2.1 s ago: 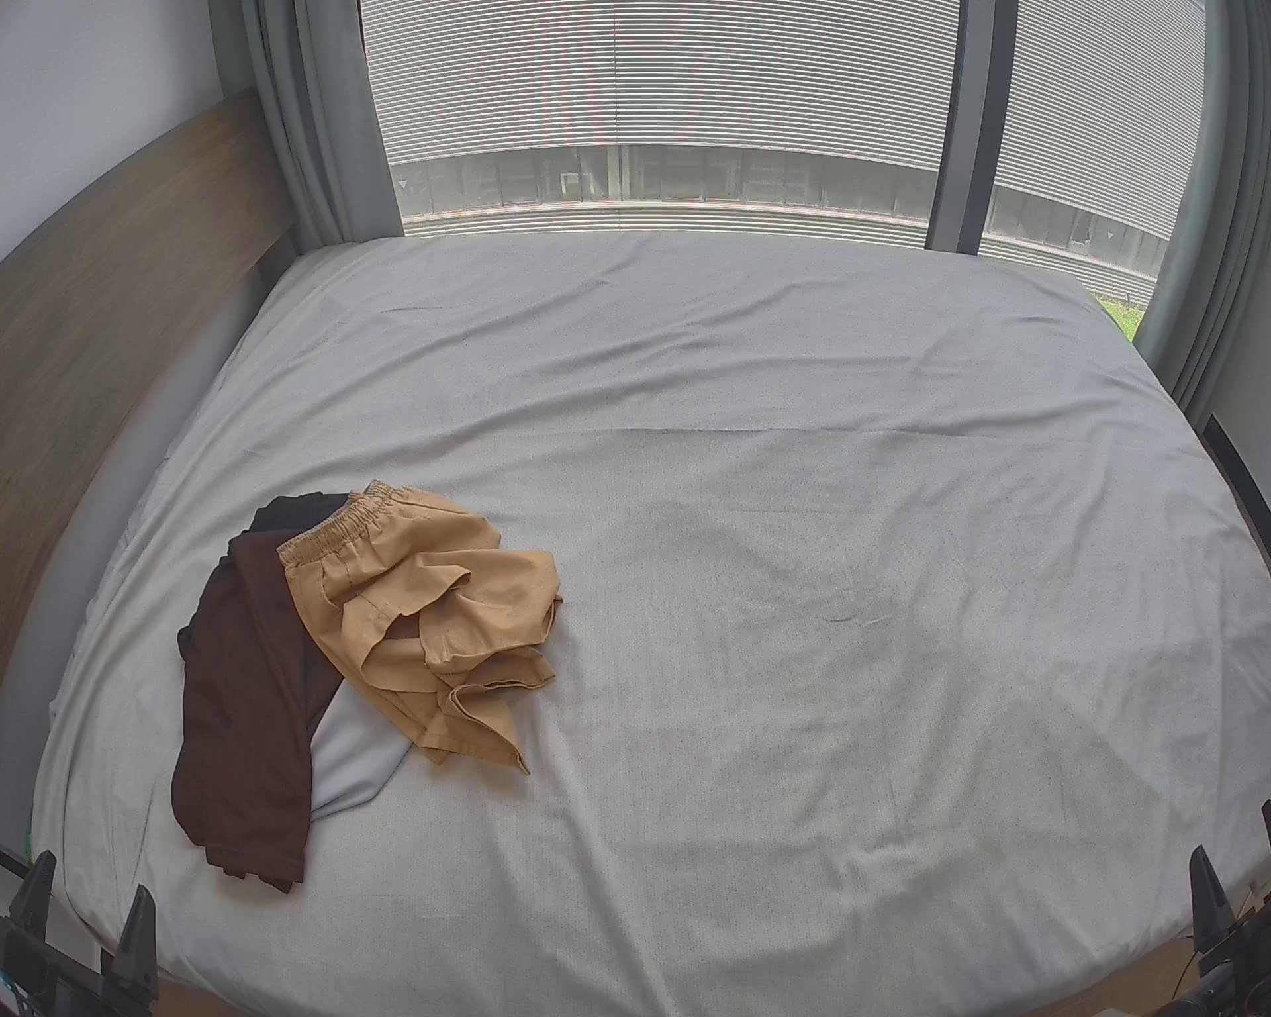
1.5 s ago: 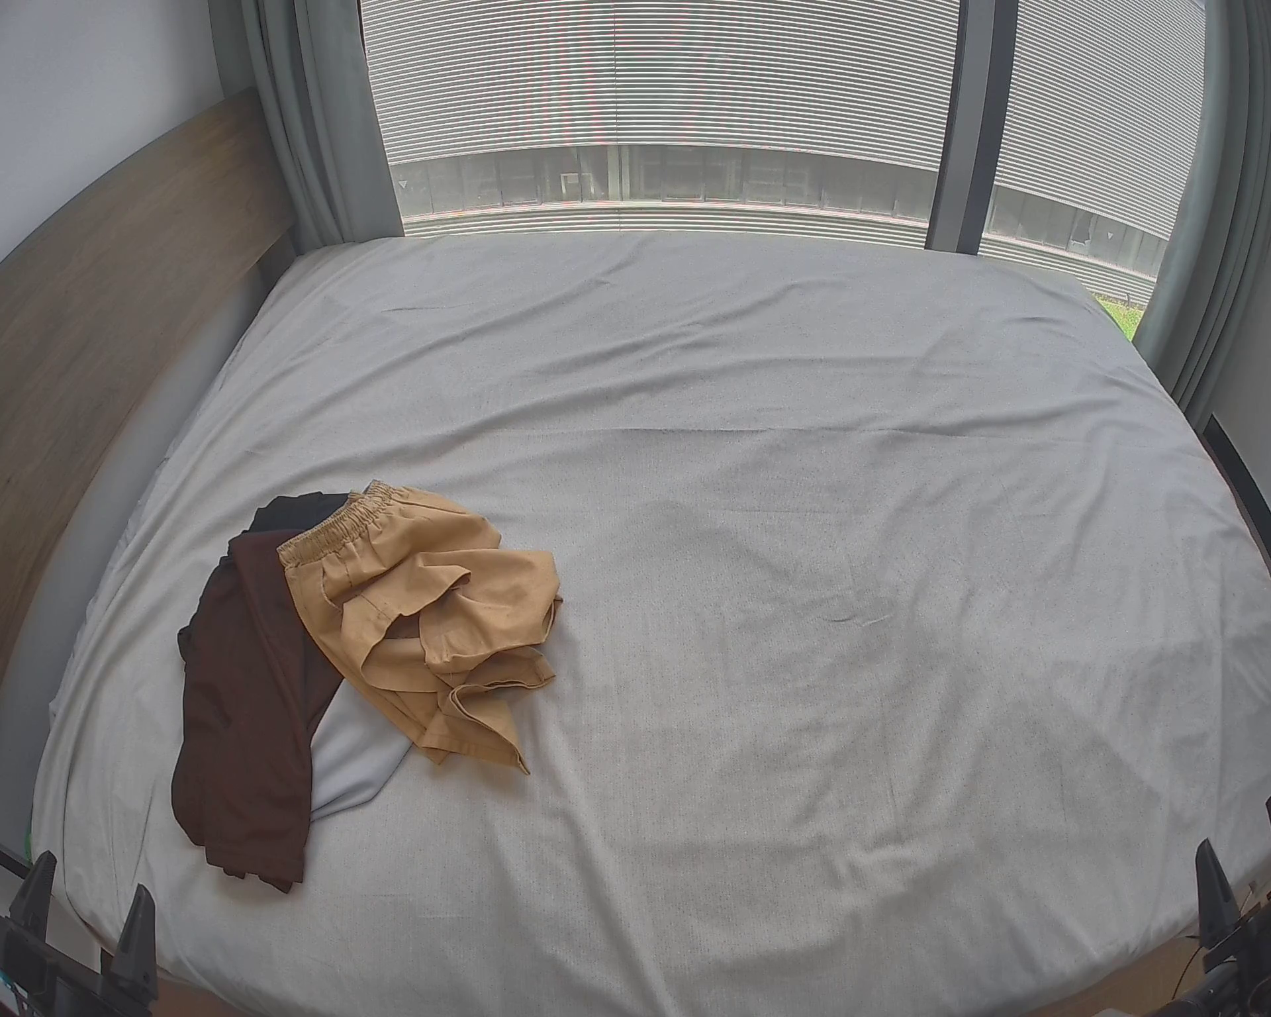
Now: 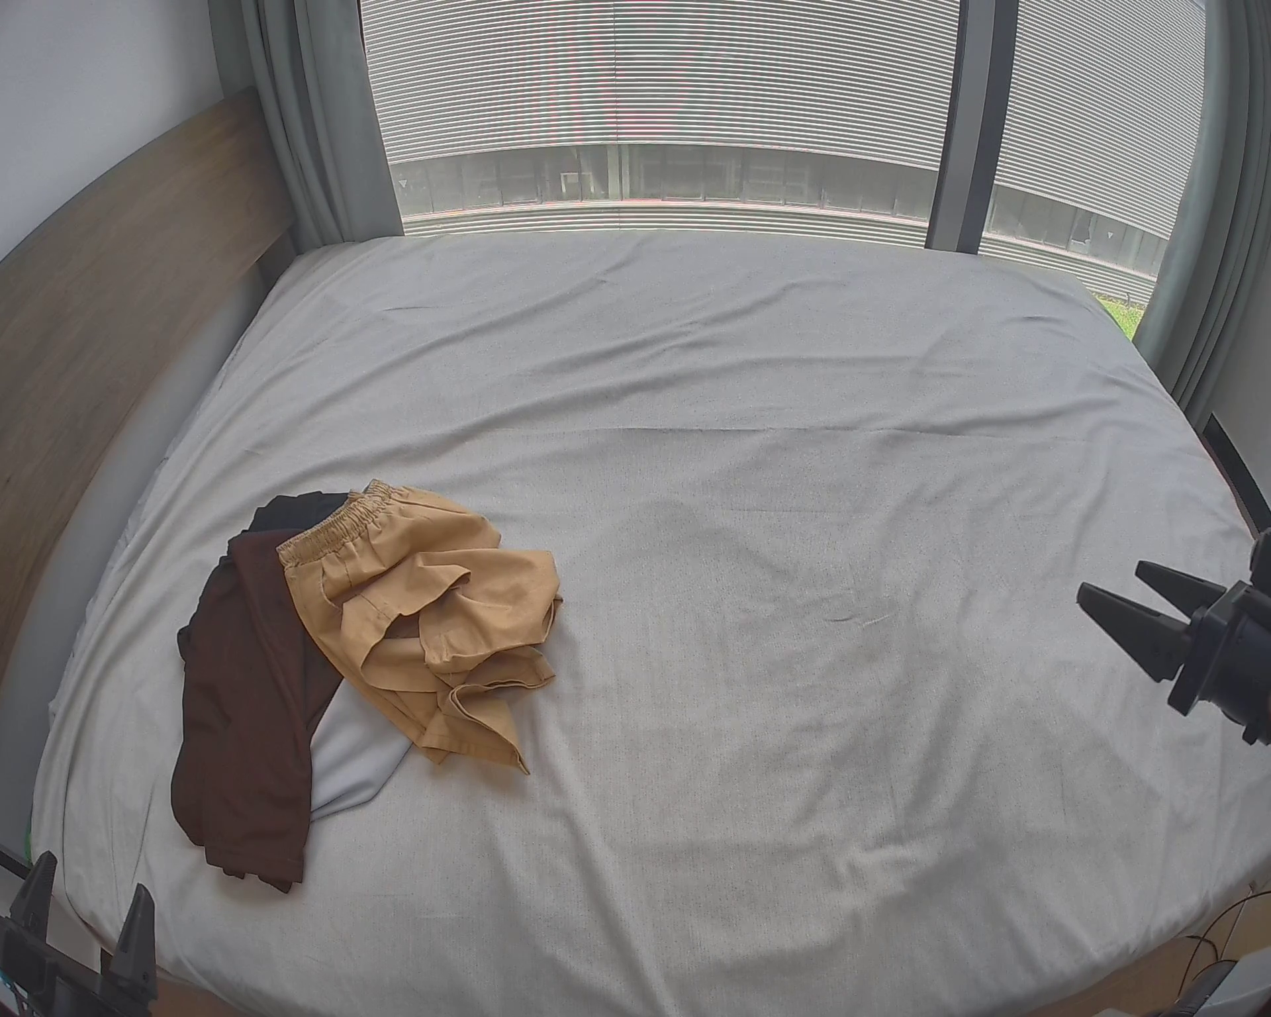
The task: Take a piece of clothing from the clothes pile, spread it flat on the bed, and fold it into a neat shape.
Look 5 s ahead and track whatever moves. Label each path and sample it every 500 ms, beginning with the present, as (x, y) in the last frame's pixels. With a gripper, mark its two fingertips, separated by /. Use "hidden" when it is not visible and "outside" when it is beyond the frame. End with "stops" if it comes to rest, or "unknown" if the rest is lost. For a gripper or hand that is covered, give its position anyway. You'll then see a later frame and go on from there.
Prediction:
robot's right gripper: (1090, 580)/(1146, 559) (985, 582)/(1046, 564) (856, 568)/(924, 556) (727, 588)/(804, 580) (639, 630)/(719, 617) (556, 686)/(640, 671) (503, 717)/(588, 704) (466, 734)/(551, 727) (455, 744)/(539, 739) (459, 744)/(541, 741) (494, 736)/(505, 736)

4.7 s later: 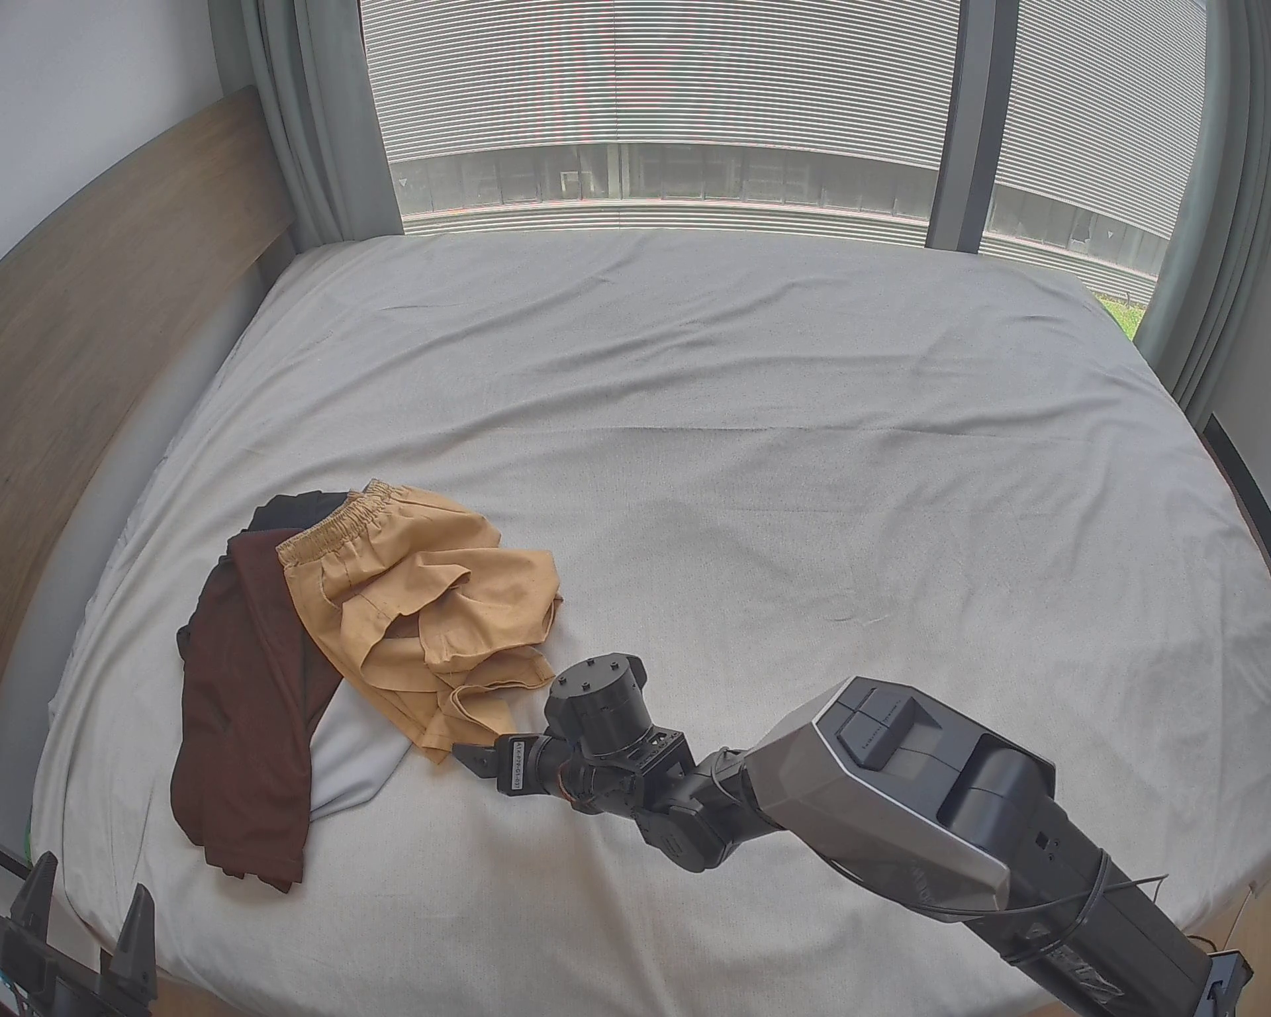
tan drawstring pants: (435, 614) (436, 615) (439, 619) (449, 626) (468, 640) (490, 658) (518, 685) (548, 706) (579, 724) (612, 739) (637, 747)
robot's right gripper: (459, 738)/(540, 736) (500, 736)/(504, 736) (533, 763)/(538, 763) (579, 782)/(583, 782) (626, 789)/(631, 789) (645, 817)/(649, 817) (700, 831)/(705, 830) (759, 843)/(764, 842) (813, 828)/(817, 827) (846, 828)/(851, 828) (881, 818)/(885, 818)

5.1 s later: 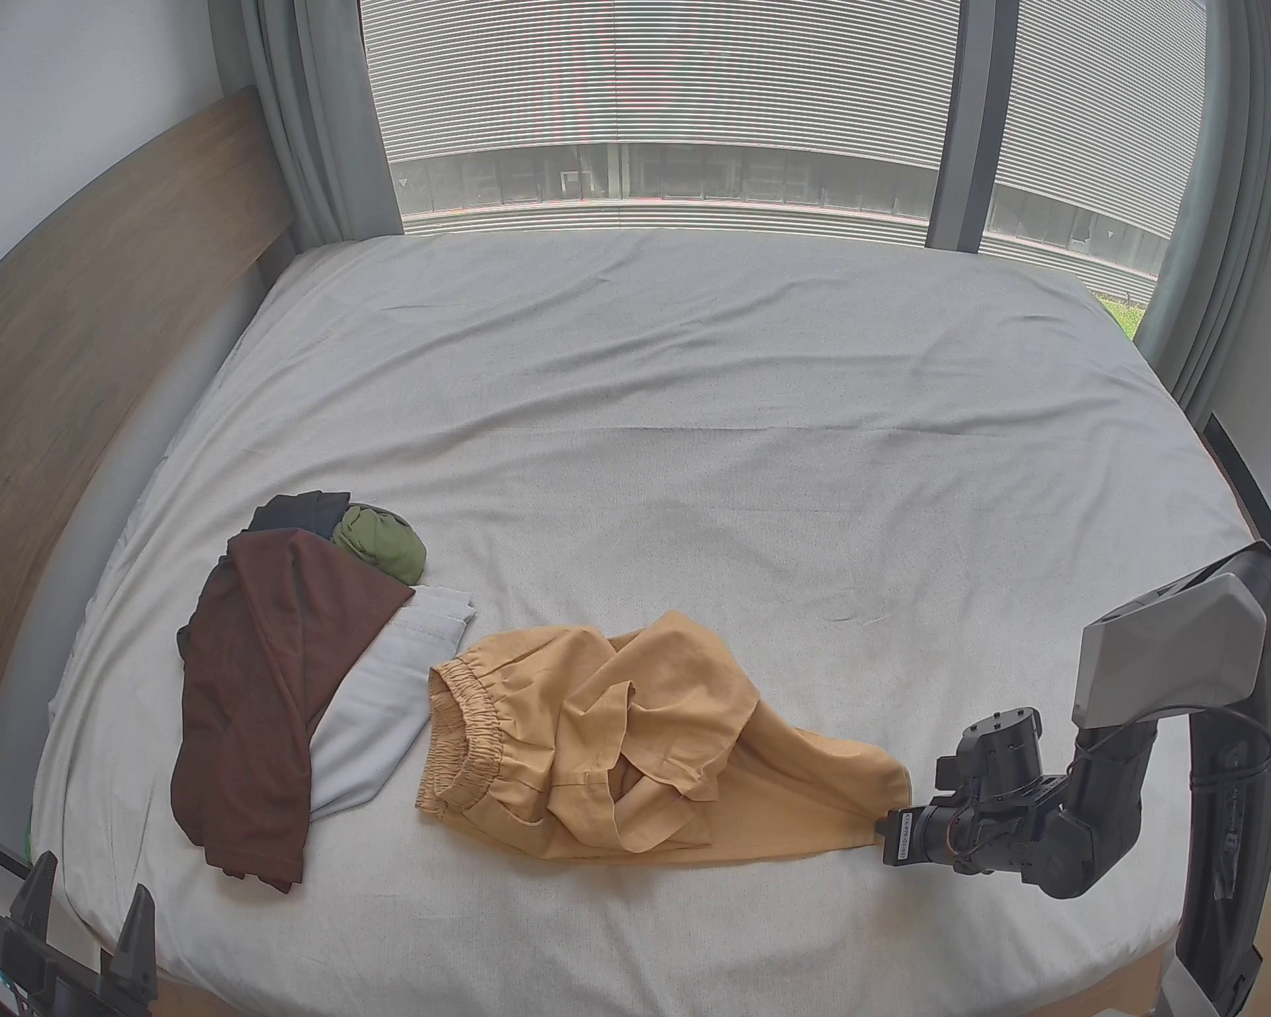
robot's left gripper: (54, 853)/(142, 888) (54, 853)/(142, 888) (55, 853)/(143, 888) (55, 853)/(143, 889) (55, 852)/(145, 890) (38, 831)/(123, 869) outside/(37, 641) (205, 456)/(276, 442) (312, 548)/(387, 536) (378, 620)/(449, 609) (411, 696)/(480, 685)
robot's right gripper: (883, 819)/(887, 819) (898, 819)/(902, 818) (900, 815)/(903, 814) (868, 800)/(941, 794) (890, 686)/(961, 677) (827, 532)/(895, 516) (827, 520)/(891, 502) (838, 529)/(900, 515) (840, 539)/(902, 527) (836, 550)/(899, 539) (836, 554)/(899, 544)

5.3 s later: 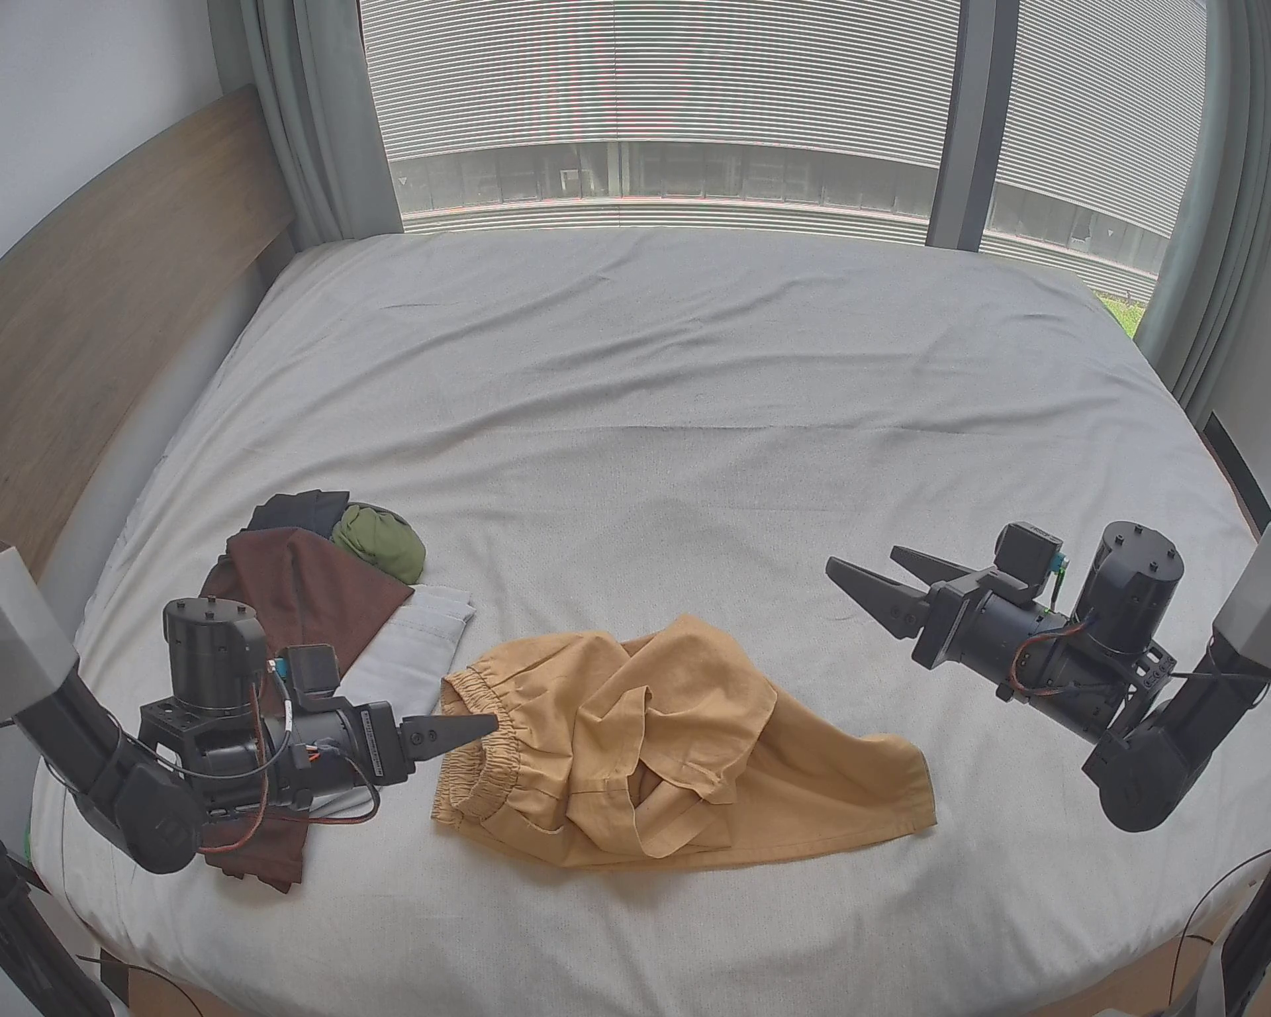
robot's left gripper: (425, 727)/(492, 719) (446, 720)/(507, 723) (461, 766)/(521, 775) (483, 782)/(543, 792) (501, 788)/(561, 799) (525, 799)/(530, 800) (523, 750)/(526, 750) (499, 693)/(502, 693) stops
robot's right gripper: (835, 557)/(898, 546) (837, 559)/(900, 549) (834, 562)/(897, 552) (830, 572)/(893, 561) (827, 576)/(890, 565) (825, 580)/(888, 569) (785, 625)/(850, 606) (702, 703)/(770, 684) (628, 719)/(697, 715) (592, 750)/(662, 745) (576, 751)/(647, 745)

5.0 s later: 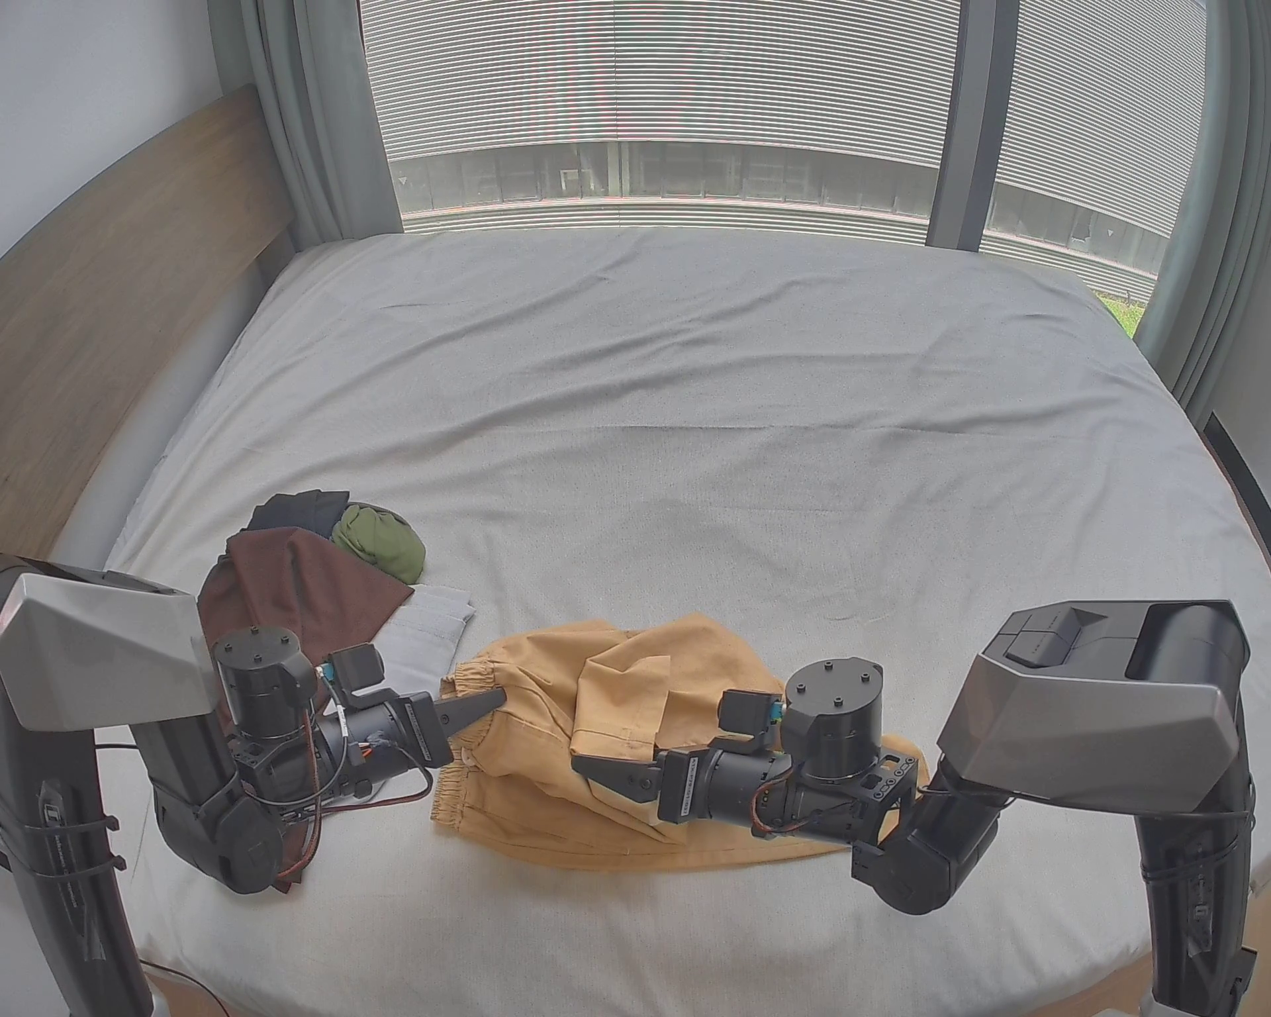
robot's left gripper: (498, 693)/(501, 693) (499, 696)/(502, 696) (494, 696)/(497, 696) (493, 697)/(496, 697) (493, 697)/(496, 697) (493, 699)/(497, 698) (493, 698)/(497, 698) (493, 698)/(497, 698) (493, 687)/(497, 687) (492, 656)/(495, 656) (479, 636)/(482, 635)
robot's right gripper: (576, 751)/(647, 745) (592, 752)/(603, 750) (666, 731)/(669, 731) (701, 746)/(703, 746) (671, 749)/(692, 749) (606, 747)/(651, 743) (577, 742)/(625, 739) (604, 744)/(606, 744) (660, 717)/(662, 717) (755, 676)/(757, 676) (774, 642)/(776, 643)

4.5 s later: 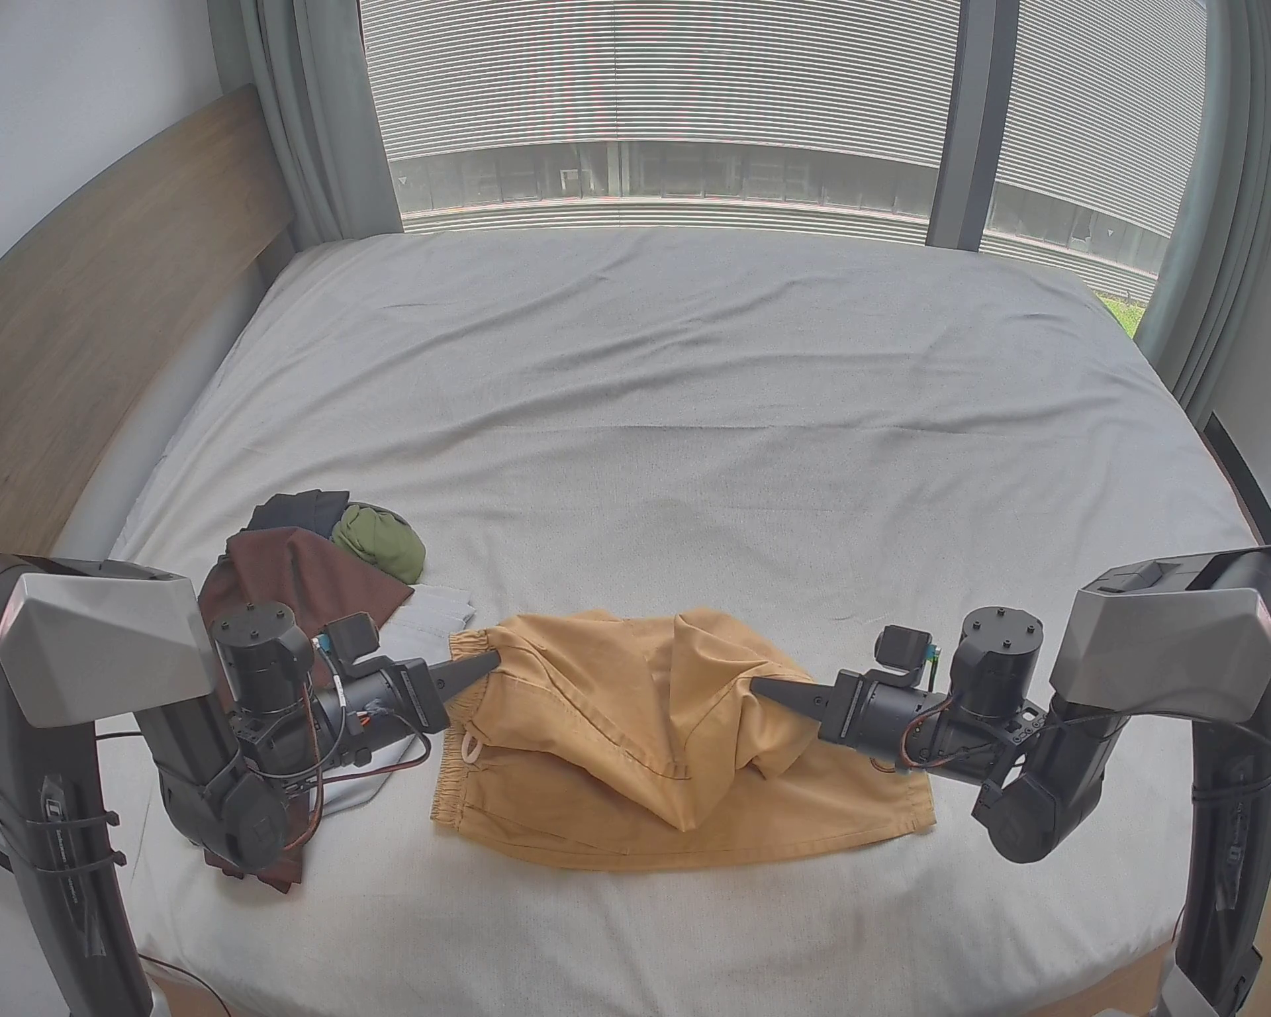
tan drawstring pants: (661, 739) (663, 731) (664, 724) (666, 715) (668, 704) (670, 693) (672, 687) (673, 683) stops
robot's left gripper: (492, 656)/(495, 656) (479, 636)/(482, 635) (464, 619)/(467, 618) (440, 595)/(443, 594) (425, 580)/(428, 579) (419, 567)/(422, 566) (415, 571)/(418, 571) (412, 574)/(415, 574) (405, 569)/(408, 569) stops
robot's right gripper: (755, 676)/(757, 676) (774, 642)/(776, 643) (811, 612)/(813, 613) (848, 581)/(849, 581) (877, 553)/(878, 553) (905, 523)/(906, 524) (926, 505)/(927, 506) (934, 495)/(935, 496) (941, 476)/(942, 477) stops

